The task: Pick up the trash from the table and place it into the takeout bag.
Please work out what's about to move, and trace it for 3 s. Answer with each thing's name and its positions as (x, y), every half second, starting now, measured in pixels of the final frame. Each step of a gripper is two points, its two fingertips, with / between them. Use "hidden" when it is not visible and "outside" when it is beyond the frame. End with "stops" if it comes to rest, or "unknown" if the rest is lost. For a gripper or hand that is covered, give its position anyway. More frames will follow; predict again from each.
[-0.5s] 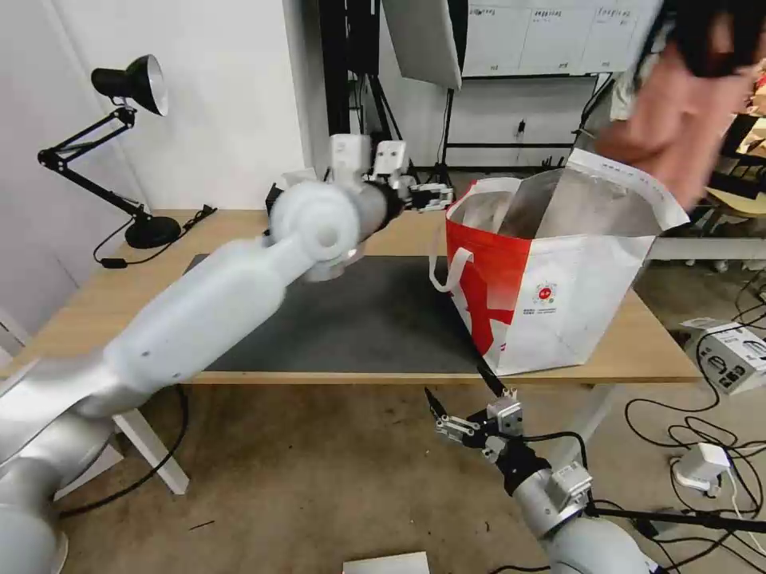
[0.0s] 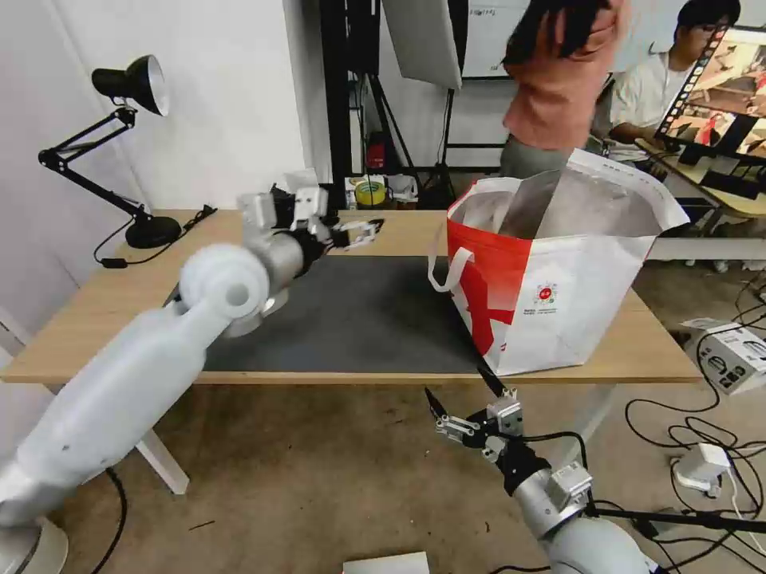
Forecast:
robot's left gripper: (340, 219)/(387, 219) (254, 264)/(301, 269) (190, 293)/(242, 294) (168, 330)/(223, 326) (157, 355)/(212, 348) (167, 370)/(221, 364) (169, 375)/(223, 369)

